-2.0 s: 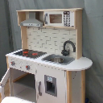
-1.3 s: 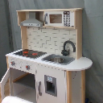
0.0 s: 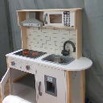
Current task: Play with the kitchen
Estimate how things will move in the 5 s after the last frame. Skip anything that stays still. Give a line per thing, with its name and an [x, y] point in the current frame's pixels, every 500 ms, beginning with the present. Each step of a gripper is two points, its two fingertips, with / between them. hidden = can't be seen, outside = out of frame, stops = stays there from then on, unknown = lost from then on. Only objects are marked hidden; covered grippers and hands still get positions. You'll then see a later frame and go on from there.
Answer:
white oven door with window: [6, 91] [6, 91] [6, 91] [6, 91] [6, 91] [6, 91] [6, 91] [6, 91] [7, 91] [9, 91] [13, 91]
gripper: outside outside outside outside outside outside outside outside outside [7, 83]/[9, 93] [13, 82]/[14, 92]

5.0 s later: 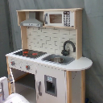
white oven door with window: [13, 91] [15, 91] [17, 90] [20, 89] [23, 87] stops
gripper: [13, 82]/[14, 92] [16, 81]/[17, 91] [19, 79]/[20, 88] [23, 77]/[22, 86] [26, 76]/[25, 84] [19, 72]/[19, 81] [14, 68]/[14, 77] [10, 68]/[11, 77] [7, 68]/[9, 77] [5, 68]/[8, 77] [3, 67]/[7, 76]

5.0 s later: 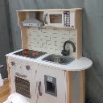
gripper: [3, 67]/[7, 76] [1, 66]/[5, 74] outside/[4, 73] outside/[2, 72] outside outside outside outside outside/[1, 69] outside/[5, 69] [3, 66]/[8, 67]

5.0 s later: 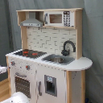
gripper: [3, 66]/[8, 67] [6, 65]/[11, 66] [9, 64]/[15, 65] [10, 63]/[16, 63] [10, 63]/[16, 63] [13, 63]/[13, 63] stops

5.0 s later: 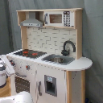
gripper: [13, 63]/[13, 63] [13, 63]/[13, 63] [11, 59]/[14, 67] [9, 60]/[13, 68] [7, 63]/[11, 71] [5, 65]/[9, 73] [4, 65]/[8, 73] [2, 64]/[7, 71] outside/[5, 72] outside/[1, 74] outside

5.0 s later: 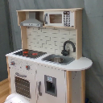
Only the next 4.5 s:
gripper: outside outside/[3, 78] outside/[5, 74] [1, 67]/[6, 72] [3, 65]/[8, 69] [3, 62]/[8, 65] [3, 58]/[8, 60] [5, 53]/[10, 55] [7, 47]/[13, 49] [11, 43]/[17, 44]

